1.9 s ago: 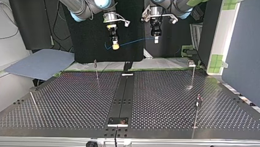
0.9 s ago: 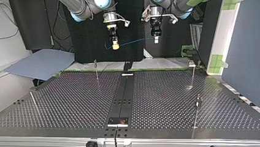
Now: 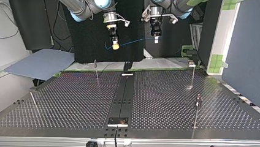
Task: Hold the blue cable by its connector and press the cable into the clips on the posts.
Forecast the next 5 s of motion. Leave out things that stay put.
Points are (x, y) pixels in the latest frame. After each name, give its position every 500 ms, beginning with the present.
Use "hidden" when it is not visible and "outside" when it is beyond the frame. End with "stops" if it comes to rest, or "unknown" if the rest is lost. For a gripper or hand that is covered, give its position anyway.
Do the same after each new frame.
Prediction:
blue cable: (138, 40) (138, 40) (138, 40) (138, 40) (138, 40) (138, 40) (138, 40) (138, 40) (138, 40) (137, 41) (138, 46)
robot's left gripper: (156, 42) (156, 42) (156, 42) (156, 42) (156, 42) (156, 42) (156, 42) (155, 42) (152, 38) (153, 41) (157, 50)
robot's right gripper: (116, 47) (116, 47) (116, 47) (116, 47) (116, 47) (116, 47) (116, 47) (117, 46) (118, 40) (117, 43) (116, 53)

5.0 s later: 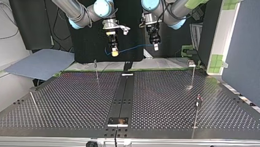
blue cable: (138, 46) (141, 51) (146, 57) (155, 60) (163, 63) (169, 71) (177, 78) (182, 81) (183, 85) (184, 90) (182, 90)
robot's left gripper: (157, 50) (160, 50) (164, 56) (176, 61) (185, 70) (195, 83) (209, 87) (218, 94) (217, 100) (219, 105) (218, 105)
robot's right gripper: (116, 53) (120, 63) (123, 73) (126, 72) (130, 71) (133, 74) (139, 80) (144, 86) (147, 88) (146, 90) (145, 90)

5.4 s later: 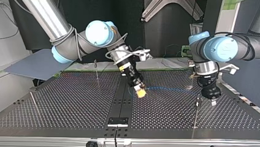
blue cable: (181, 91) (181, 93) (181, 95) (181, 98) (181, 99) (181, 100) stops
robot's left gripper: (214, 104) (216, 109) (216, 117) (216, 119) (216, 115) (215, 108) (207, 93) (205, 82) (210, 89) (206, 89) (206, 89)
robot's right gripper: (142, 91) (137, 96) (139, 100) (140, 107) (141, 108) (140, 108) stops

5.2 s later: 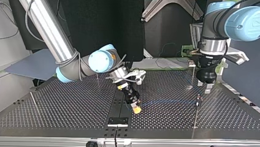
blue cable: (182, 101) (182, 101) (182, 101) (182, 101) (182, 101) (182, 101) (182, 102) (181, 99) (179, 95) (177, 88) (176, 86)
robot's left gripper: (204, 88) (204, 89) (191, 96) (187, 103) (183, 110) (186, 110) (181, 109) (174, 101) (160, 92) (148, 76) (143, 71)
robot's right gripper: (138, 107) (138, 107) (138, 107) (137, 108) (137, 108) (137, 108) (137, 107) (135, 100) (127, 96) (122, 89) (118, 77)

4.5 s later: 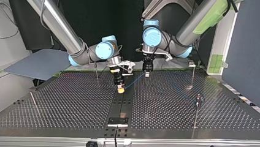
blue cable: (177, 88) (176, 86) (175, 83) (173, 81) (170, 75) (167, 70) (165, 65) (162, 63) (161, 62) (160, 62) (159, 63)
robot's left gripper: (148, 76) (143, 71) (142, 63) (140, 59) (135, 56) (128, 50) (119, 52) (114, 52) (112, 53) (110, 54) (106, 59)
robot's right gripper: (122, 89) (118, 77) (118, 64) (116, 52) (107, 50) (98, 51) (94, 45) (87, 50) (86, 55) (83, 58) (78, 60)

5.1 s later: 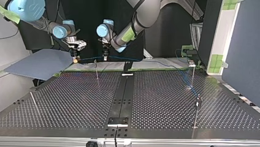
blue cable: (158, 63) (158, 64) (157, 66) (157, 64) (157, 66) (156, 68) (155, 70) (154, 72) (154, 73) (154, 71) (154, 69)
robot's left gripper: (106, 60) (103, 66) (105, 64) (102, 60) (104, 63) (106, 66) (107, 68) (106, 73) (110, 75) (110, 73) (107, 69)
robot's right gripper: (77, 60) (75, 61) (75, 61) (75, 62) (75, 62) (75, 63) (73, 67) (72, 69) (70, 73) stops

